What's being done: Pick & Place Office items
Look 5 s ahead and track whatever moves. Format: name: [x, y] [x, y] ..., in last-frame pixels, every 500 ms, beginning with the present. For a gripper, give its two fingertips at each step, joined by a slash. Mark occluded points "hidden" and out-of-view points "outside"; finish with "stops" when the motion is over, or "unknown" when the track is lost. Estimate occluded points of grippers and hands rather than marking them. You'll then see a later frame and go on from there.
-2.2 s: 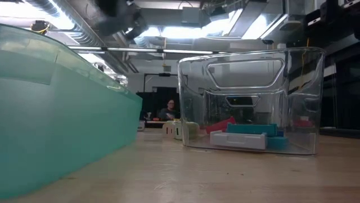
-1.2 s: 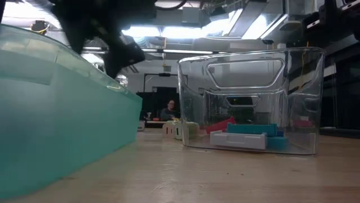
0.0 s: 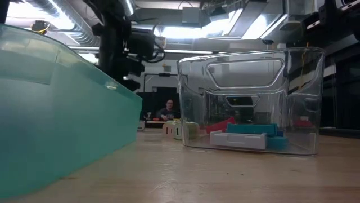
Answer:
gray power adapter: hidden hidden hidden hidden [121, 33] [96, 67] hidden hidden hidden hidden hidden
robot's left gripper: [117, 114]/[96, 111] [125, 120]/[103, 120] [118, 136]/[107, 136] [157, 69]/[155, 51] [120, 35]/[108, 6] [90, 108]/[70, 83] [100, 90]/[76, 44] [173, 52]/[172, 35] [157, 76]/[148, 79] [132, 115]/[150, 116] [129, 122]/[149, 124]

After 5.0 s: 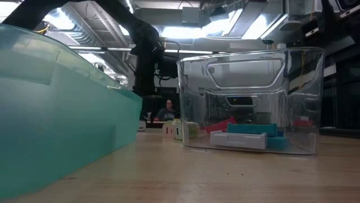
small white charger: [141, 126] [142, 126] [142, 126] [145, 111] [149, 93] [153, 75] hidden hidden hidden hidden hidden
robot's left gripper: [129, 122]/[149, 124] [130, 122]/[151, 124] [138, 123]/[153, 123] [131, 133]/[148, 133] [135, 134]/[144, 134] [155, 82]/[161, 78] [117, 88]/[112, 81] [91, 97]/[79, 87] [100, 100]/[80, 82] [143, 83]/[133, 74] [164, 88]/[150, 87]
robot's right gripper: outside outside outside outside outside outside outside/[306, 4] outside/[306, 4] outside/[306, 5] outside/[306, 5] outside/[298, 10]

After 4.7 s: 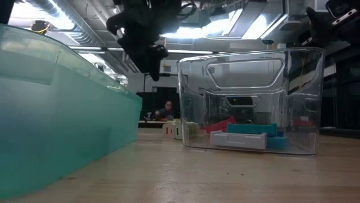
yellow-green charger: [176, 126] [176, 126] [176, 126] [176, 126] [174, 102] [159, 77] [104, 53] hidden hidden hidden hidden
robot's left gripper: [155, 80]/[144, 73] [175, 93]/[165, 95] [182, 117]/[170, 120] [181, 133]/[169, 135] [175, 132]/[170, 132] [174, 76]/[175, 71] [99, 63]/[87, 52] [79, 90]/[64, 73] [112, 91]/[103, 77] [123, 96]/[136, 93] [97, 99]/[108, 99]
robot's right gripper: outside/[306, 5] outside/[292, 13] outside/[291, 14] outside/[291, 15] outside/[291, 15] outside/[290, 16] [305, 1]/[289, 20] [303, 6]/[289, 25] [303, 6]/[288, 25] [301, 8]/[287, 27] [293, 14]/[282, 31]

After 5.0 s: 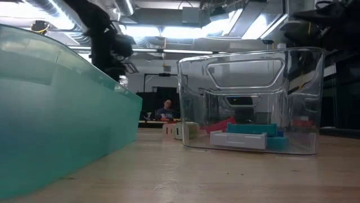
gray power adapter: hidden hidden hidden hidden hidden hidden hidden hidden hidden [134, 30] [113, 30]
robot's left gripper: [97, 99]/[108, 99] [100, 102]/[111, 103] [98, 117]/[108, 120] [99, 117]/[108, 120] [99, 127]/[110, 129] [102, 124]/[115, 127] [109, 124]/[122, 126] [113, 125]/[119, 125] [139, 106]/[145, 104] [160, 44]/[162, 37] [114, 38]/[109, 24]
robot's right gripper: [293, 14]/[282, 31] [287, 19]/[279, 36] [287, 19]/[279, 36] [284, 23]/[278, 40] [284, 23]/[278, 40] [284, 24]/[278, 41] [284, 26]/[277, 42] [283, 29]/[277, 45] stops

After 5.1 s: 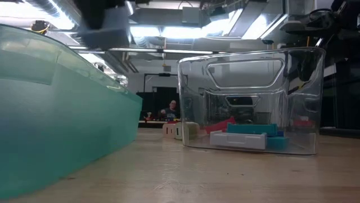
gray power adapter: [106, 29] [107, 54] [73, 58] hidden hidden hidden hidden hidden hidden hidden hidden
robot's left gripper: [105, 44]/[98, 30] [94, 72]/[83, 56] [50, 81]/[33, 65] [56, 80]/[33, 56] [149, 64]/[158, 52] [155, 105]/[171, 96] [168, 122]/[184, 118] [158, 130]/[172, 132] [149, 131]/[158, 136] [156, 116]/[171, 115] [176, 115]/[161, 117]
robot's right gripper: [285, 30]/[278, 46] [284, 36]/[278, 52] [284, 36]/[278, 52] [284, 36]/[278, 52] [282, 38]/[277, 54] stops

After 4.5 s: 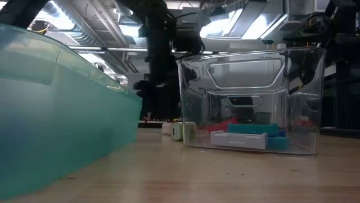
pink charger: [170, 129] [172, 129] [173, 129] [174, 129] [178, 125] [163, 76] hidden hidden hidden hidden hidden
robot's left gripper: [156, 116]/[171, 115] [176, 115]/[161, 117] [185, 118]/[168, 122] [175, 136]/[161, 139] [166, 134]/[162, 132] [161, 85]/[161, 78] [85, 83]/[73, 70] [79, 114]/[66, 99] [78, 118]/[57, 87] [141, 86]/[144, 67] [149, 84]/[163, 77]
robot's right gripper: [282, 38]/[277, 54] [282, 38]/[277, 54] [282, 38]/[277, 54] [282, 38]/[277, 54] [281, 39]/[277, 55] [281, 39]/[277, 55] [281, 40]/[277, 56] [279, 44]/[276, 60] stops

